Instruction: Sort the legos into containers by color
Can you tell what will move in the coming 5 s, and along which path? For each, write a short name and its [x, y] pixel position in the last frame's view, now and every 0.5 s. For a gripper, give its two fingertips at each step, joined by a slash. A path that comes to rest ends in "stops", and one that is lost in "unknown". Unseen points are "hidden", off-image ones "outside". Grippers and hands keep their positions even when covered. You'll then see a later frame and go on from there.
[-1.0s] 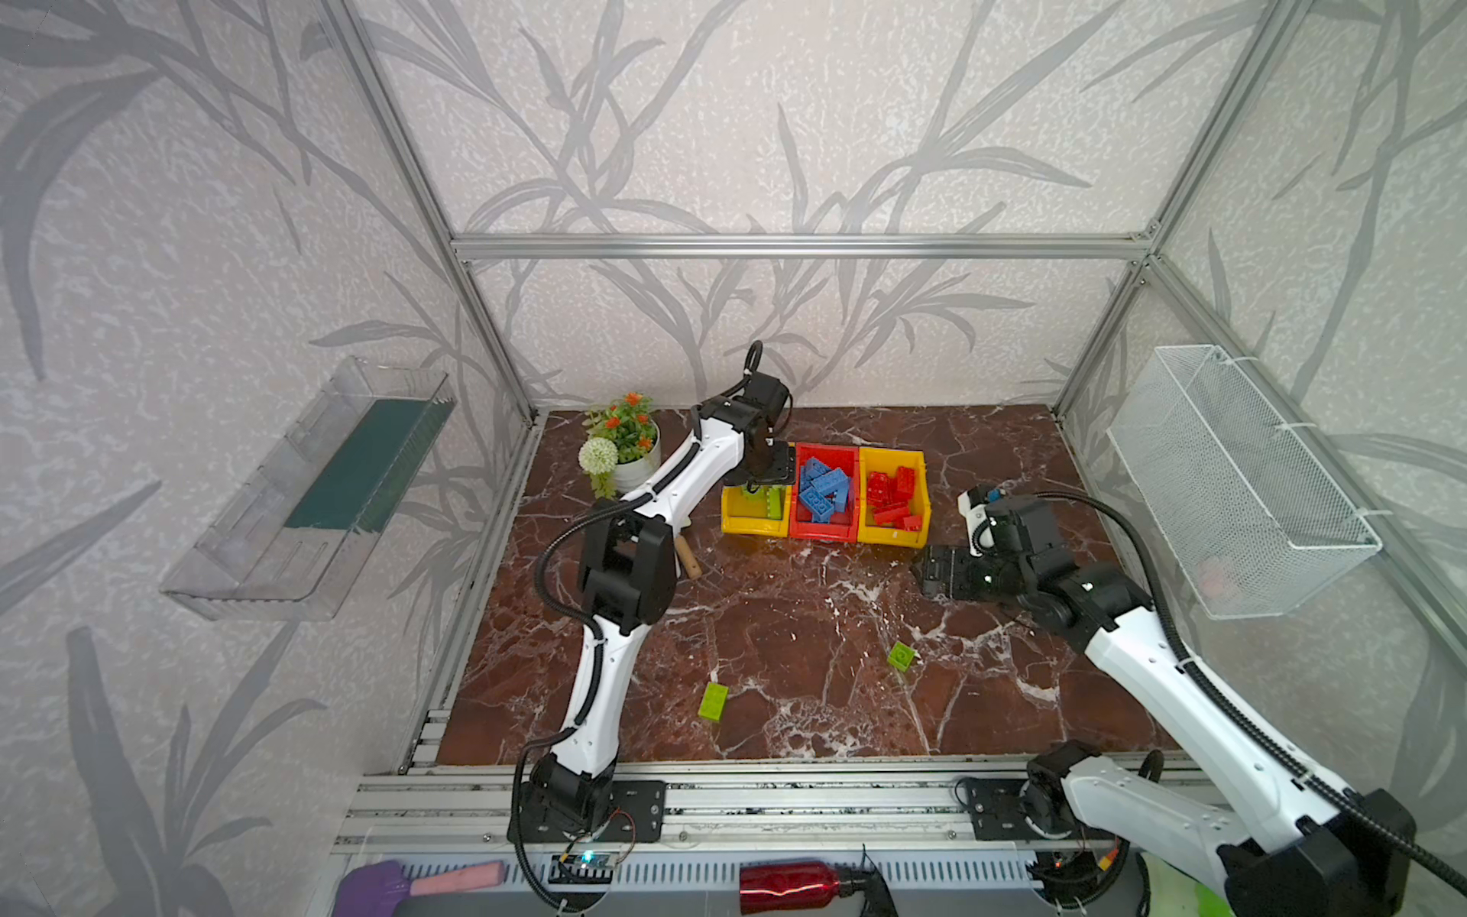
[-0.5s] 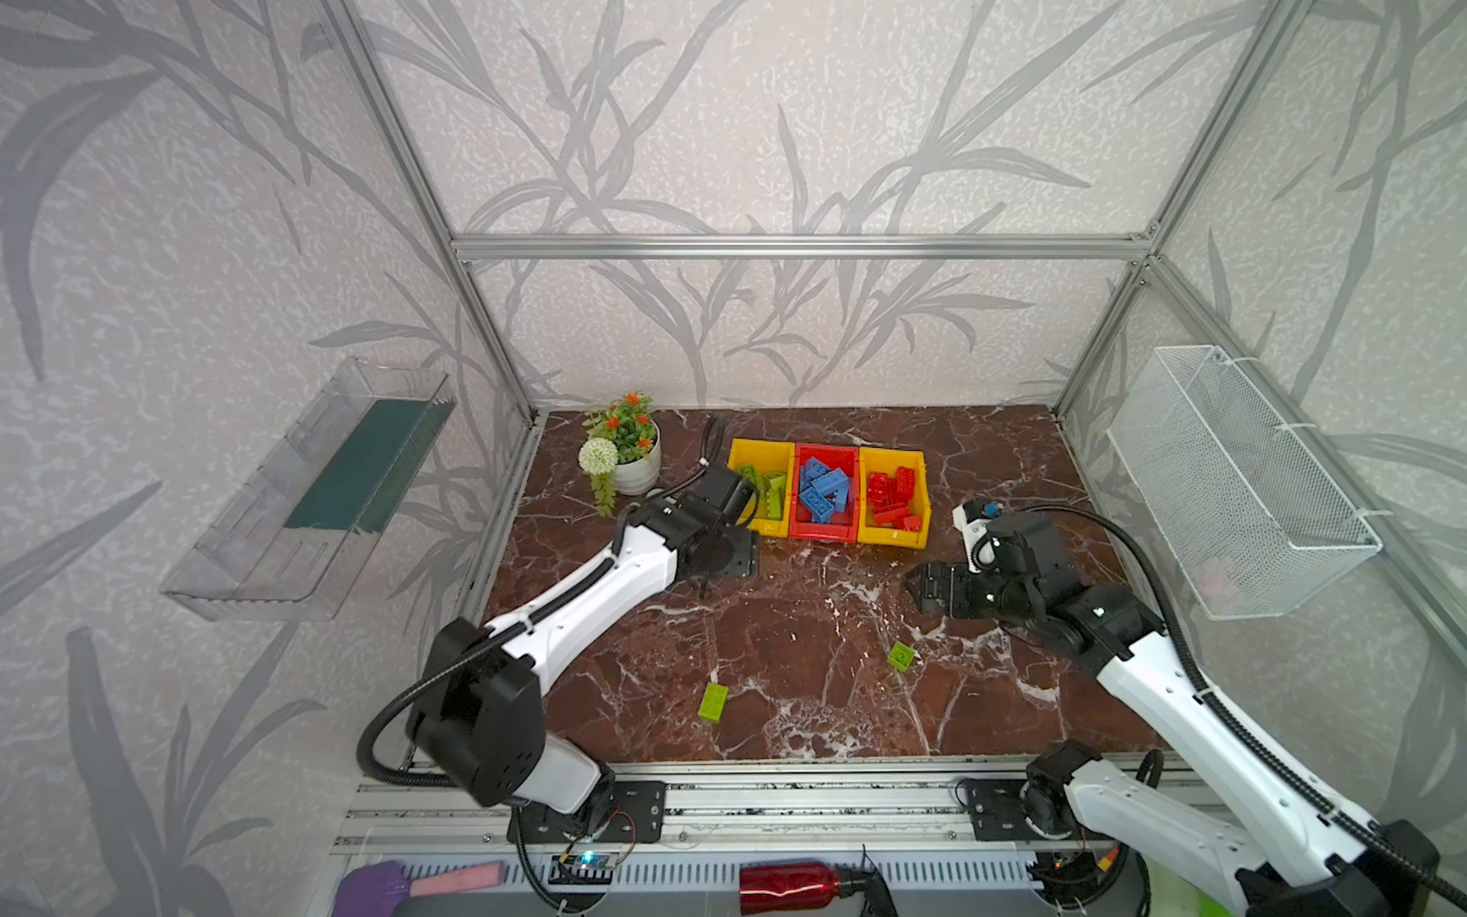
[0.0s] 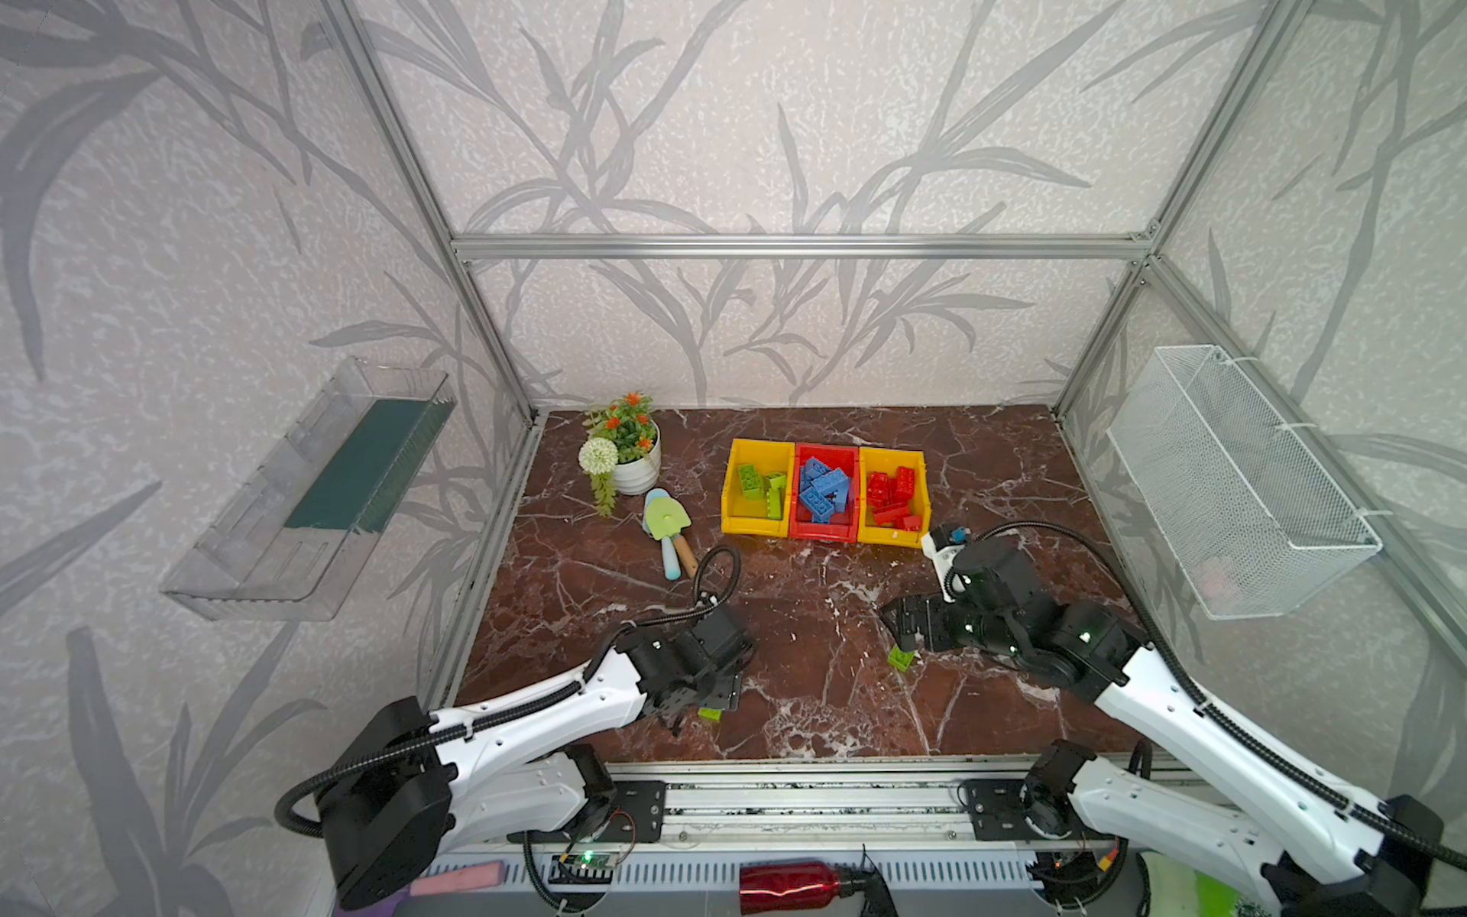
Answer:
long green lego brick: [713, 702] hidden hidden hidden hidden hidden hidden hidden [747, 481] stops
robot's left gripper: [690, 678]/[735, 683] [694, 702]/[727, 705] [716, 663]/[732, 664] [741, 515]/[756, 515] [747, 470]/[771, 471] [731, 486]/[767, 486] [695, 583]/[746, 579] [687, 603]/[739, 597] [681, 608]/[735, 602] stops
robot's right gripper: [882, 613]/[935, 604] [890, 620]/[944, 612] [892, 622]/[946, 614] [897, 609]/[952, 602] [900, 593]/[954, 593] [893, 600]/[933, 598] [883, 644]/[922, 642] [890, 650]/[925, 658] [891, 649]/[922, 660] [890, 653]/[911, 660] [858, 621]/[875, 624]

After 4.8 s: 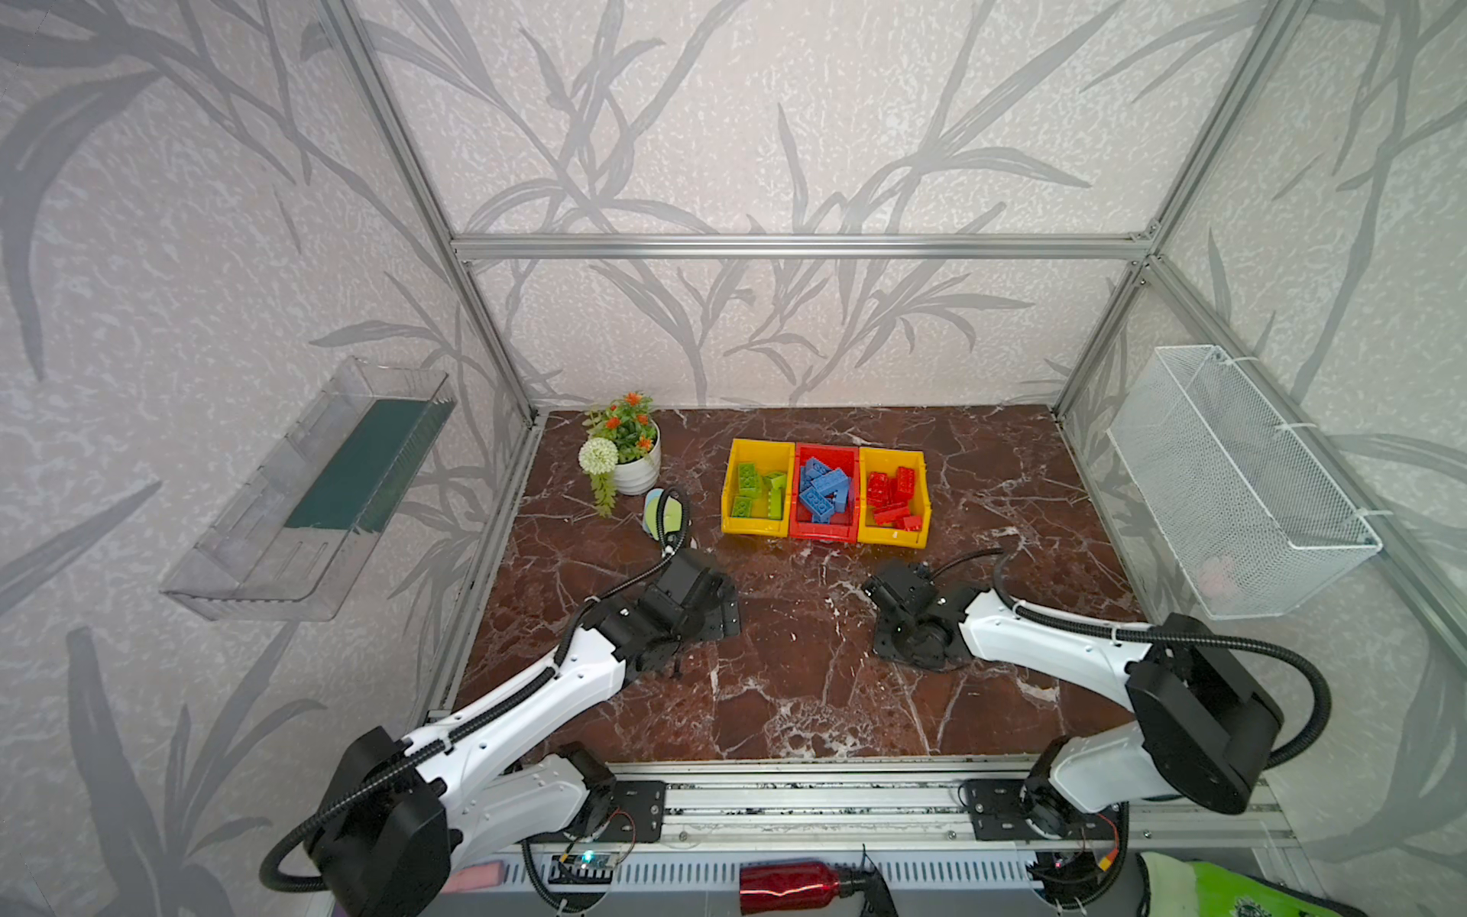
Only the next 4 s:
robot's left gripper: [678, 611]/[735, 604] [662, 617]/[721, 608] [650, 597]/[709, 584] [635, 582]/[697, 569] [610, 537]/[671, 533] [560, 555]/[619, 542] [556, 552]/[611, 536] [569, 543]/[624, 531] [570, 543]/[625, 531]
robot's right gripper: [884, 646]/[901, 650] [785, 539]/[801, 538] [743, 492]/[769, 484] [750, 493]/[796, 475] [880, 558]/[934, 537] [948, 553]/[1007, 543] [940, 541]/[992, 533] stops

